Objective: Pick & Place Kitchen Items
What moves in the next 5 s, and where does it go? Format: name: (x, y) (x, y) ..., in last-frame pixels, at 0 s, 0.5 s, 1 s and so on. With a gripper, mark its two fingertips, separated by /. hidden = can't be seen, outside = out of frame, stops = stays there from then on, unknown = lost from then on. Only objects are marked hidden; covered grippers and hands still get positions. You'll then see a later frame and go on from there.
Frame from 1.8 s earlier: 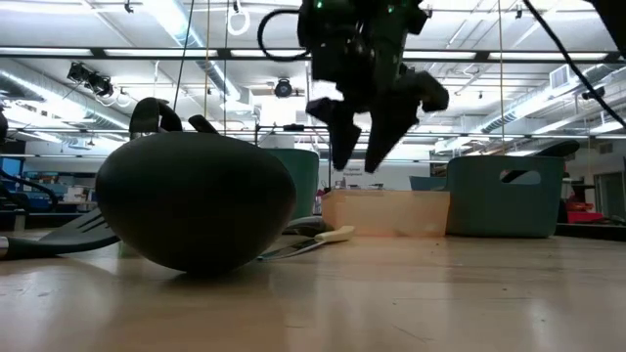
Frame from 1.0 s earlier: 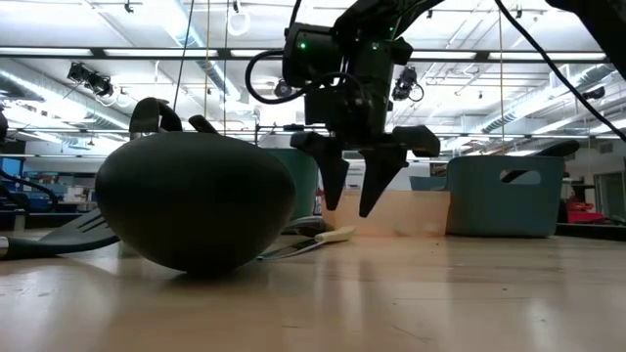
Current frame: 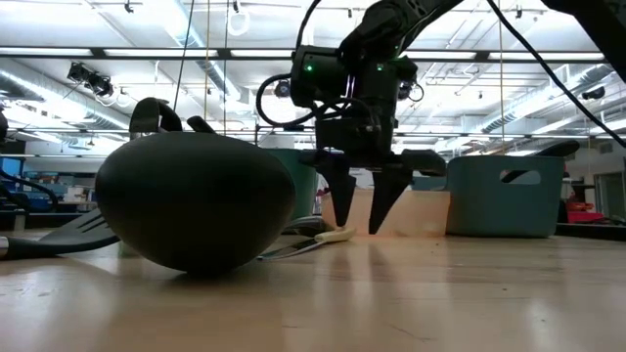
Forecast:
knife with cream handle: (309, 243) (308, 244) (310, 244) (312, 241) (314, 240) (323, 238) (332, 235) (344, 218) (356, 201) (366, 177) (365, 109)
robot's right gripper: (371, 232)/(341, 227) (365, 233)/(336, 228) (366, 243)/(338, 238) (364, 244)/(347, 241) (363, 244)/(350, 242) (379, 234)/(365, 233) (394, 233)/(380, 233) (402, 215)/(389, 216) (425, 211)/(412, 213) (418, 178)/(406, 180) (427, 129)/(415, 132)

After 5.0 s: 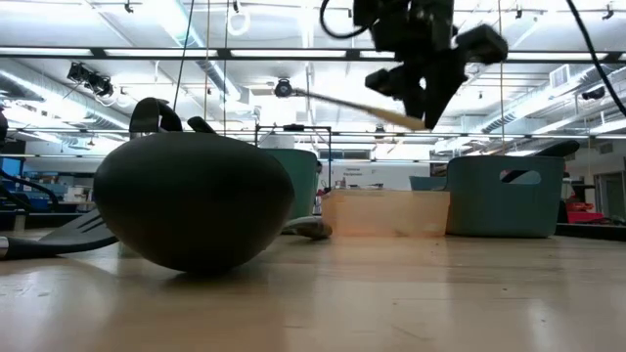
knife with cream handle: (365, 109) (389, 45) (431, 15) (447, 4) (456, 0) hidden (416, 4) (410, 18) (399, 45) (392, 70) (396, 108)
robot's right gripper: (427, 129)/(415, 132) (453, 78)/(442, 82) (476, 43)/(465, 48) (472, 21)/(463, 26) outside outside (425, 7)/(427, 14) (431, 23)/(434, 29) (420, 56)/(425, 61) (412, 75)/(417, 79) (417, 118)/(422, 122)

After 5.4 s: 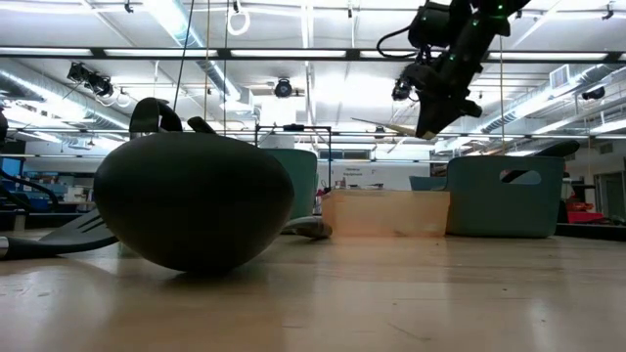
knife with cream handle: (395, 127) (391, 151) (386, 174) (384, 189) (384, 191) hidden hidden hidden hidden hidden hidden
robot's right gripper: (418, 137)/(424, 140) (408, 167)/(414, 170) (404, 191)/(411, 194) (403, 193)/(410, 196) (405, 194)/(412, 196) (397, 191)/(410, 196) (384, 155)/(396, 163) (399, 69)/(406, 82) (411, 37)/(414, 48) outside outside

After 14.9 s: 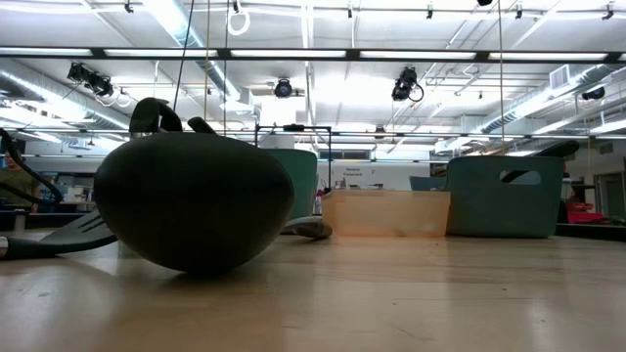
black slotted spatula: (65, 237) (63, 234) (62, 230) (60, 227) (60, 230) (61, 230) (64, 222) (57, 221) (53, 223) stops

